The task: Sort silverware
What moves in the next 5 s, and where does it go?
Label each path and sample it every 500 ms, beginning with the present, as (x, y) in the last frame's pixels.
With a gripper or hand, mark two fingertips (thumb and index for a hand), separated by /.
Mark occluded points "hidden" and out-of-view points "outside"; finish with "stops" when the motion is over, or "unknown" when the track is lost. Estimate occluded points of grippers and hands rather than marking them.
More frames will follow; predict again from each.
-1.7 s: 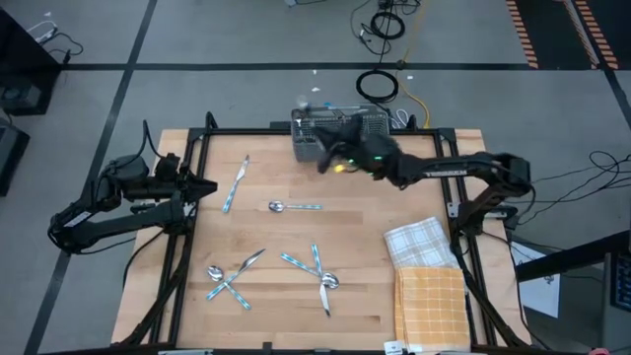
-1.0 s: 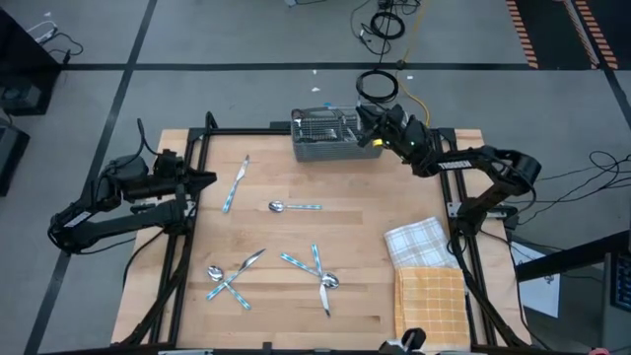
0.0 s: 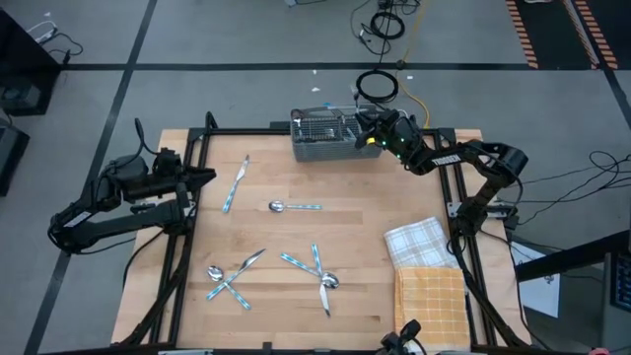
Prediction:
blue-handled fork: (356, 110) (349, 121) (344, 127) stops
large blue-handled spoon: (313, 271) (313, 271) (313, 271) (313, 271) (313, 271) (313, 271) (316, 271) (327, 264) (337, 261) stops
blue-handled knife: (320, 280) (320, 280) (320, 280) (320, 280) (320, 280) (320, 280) (324, 279) (333, 276) (340, 272) stops
robot's left gripper: (216, 171)/(217, 175) (216, 171)/(217, 175) (216, 172)/(217, 176) (218, 179)/(218, 183) (217, 184)/(218, 188) (216, 187)/(217, 191) (216, 187)/(217, 191) (216, 186)/(217, 190) stops
robot's right gripper: (356, 115)/(357, 114) (354, 114)/(359, 112) (355, 131)/(358, 123) (329, 231)/(330, 222) (309, 267)/(310, 258) (317, 284)/(318, 275) (321, 287)/(323, 278) (340, 275)/(340, 274) (335, 256)/(335, 256) (341, 257)/(346, 251) (337, 265)/(345, 255)

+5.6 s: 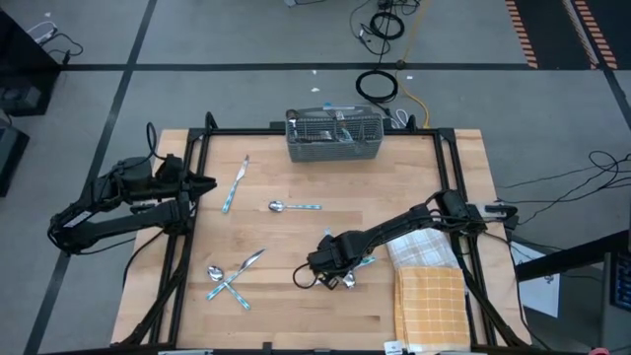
large blue-handled spoon: (340, 261) (336, 231) (322, 143) (331, 104) (320, 112) (315, 115) (313, 118) stops
robot's right gripper: (344, 269)/(346, 266) (341, 244)/(341, 244) (337, 135)/(337, 135) (336, 98)/(336, 98) (327, 106)/(327, 106) (321, 110)/(321, 110) (316, 115)/(315, 115) (316, 118)/(309, 115) (317, 101)/(314, 93) (341, 111)/(347, 102) (323, 114)/(326, 100)

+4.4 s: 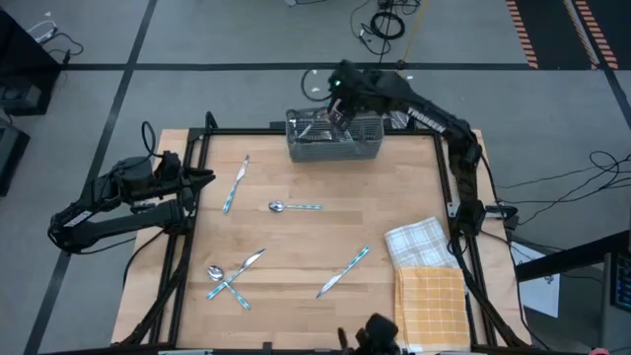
gloved human hand: outside outside (349, 333)/(362, 312) (348, 333)/(360, 312) (347, 332)/(359, 313) (348, 337)/(359, 319) (343, 347)/(352, 330) (332, 351)/(337, 333) outside outside outside
robot's left gripper: (214, 173)/(216, 177) (213, 170)/(215, 174) (212, 168)/(214, 172) (212, 167)/(214, 172) (212, 167)/(214, 172) (212, 167)/(214, 172) (212, 168)/(214, 172) (212, 168)/(214, 172) (213, 169)/(215, 173) (239, 181)/(242, 184) (258, 200)/(262, 202)
robot's right gripper: (342, 107)/(348, 99) (324, 118)/(327, 104) (323, 111)/(326, 97) (324, 109)/(326, 99) (323, 110)/(324, 102) (324, 108)/(324, 108) (327, 104)/(327, 104) (316, 109)/(316, 109) (313, 101)/(312, 90) (336, 97)/(343, 82) (382, 134)/(390, 119)

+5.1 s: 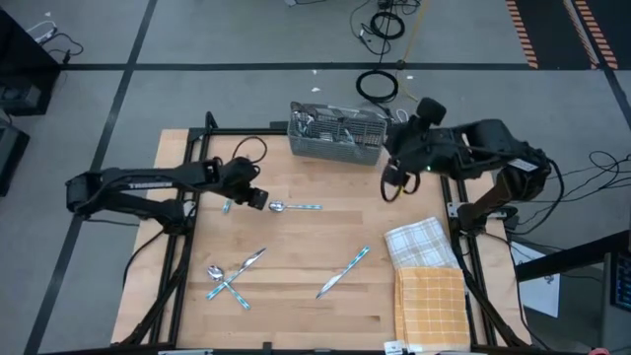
small blue-handled spoon: (294, 206) (294, 206) (294, 206) (295, 206) (305, 201) (322, 184) (285, 119) (281, 117) (293, 122) (301, 125) (306, 128)
robot's left gripper: (259, 199)/(264, 201) (265, 203)/(273, 203) (267, 205)/(275, 205) (272, 212)/(280, 212) (280, 213)/(280, 213) (298, 188)/(298, 188) (257, 121)/(257, 121) (247, 105)/(247, 105) (264, 106)/(264, 106) (274, 112)/(274, 112) (289, 114)/(288, 117)
robot's right gripper: (383, 141)/(391, 126) (380, 169)/(386, 152) (381, 175)/(386, 159) (381, 177)/(386, 161) (381, 177)/(387, 161) (385, 187)/(391, 170) (399, 194)/(404, 177) (399, 196)/(404, 179) (398, 197)/(404, 180) (397, 198)/(403, 181) (392, 211)/(398, 195)

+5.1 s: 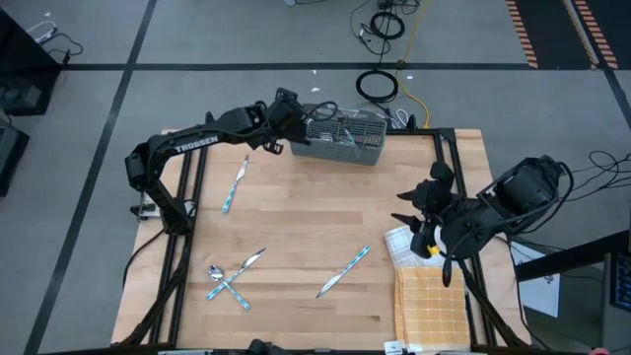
blue-handled knife: (236, 183) (236, 183) (236, 183) (236, 183) (235, 183) (235, 183) (235, 183) (235, 183) (235, 183) (235, 184) (250, 160)
robot's left gripper: (289, 113)/(288, 118) (260, 115)/(265, 122) (231, 176)/(237, 181) (232, 179)/(238, 182) (235, 179)/(241, 183) (234, 180)/(239, 183) (239, 181)/(244, 184) (244, 180)/(250, 183) (232, 180)/(238, 183) (235, 187)/(236, 188) (246, 172)/(247, 173)

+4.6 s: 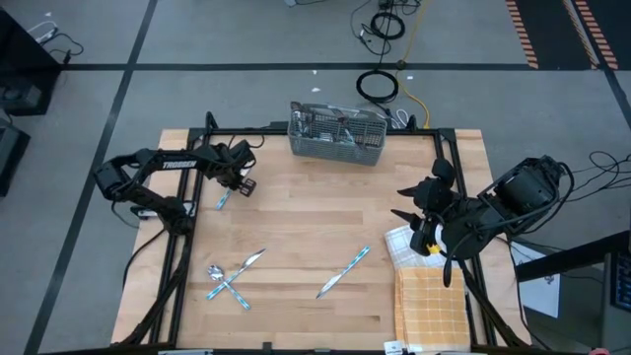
blue-handled knife: (236, 184) (254, 154) (272, 123) (297, 108) (307, 99) (307, 108) (306, 113) (305, 119) stops
robot's left gripper: (235, 187)/(236, 187) (251, 166)/(252, 166) (277, 126)/(278, 126) (312, 110)/(313, 111) (304, 95)/(305, 95) (311, 108)/(312, 108) (317, 117)/(321, 119) (321, 121)/(325, 125) (308, 127)/(312, 132) (276, 172)/(278, 178) (253, 180)/(255, 186)
robot's right gripper: (392, 209)/(397, 193) (392, 210)/(398, 194) (392, 209)/(397, 193) (392, 208)/(398, 191) (397, 222)/(402, 205) (397, 220)/(402, 203) (396, 220)/(402, 204) (396, 220)/(402, 204) (396, 220)/(402, 204) (374, 226)/(378, 211) (358, 260)/(354, 247)

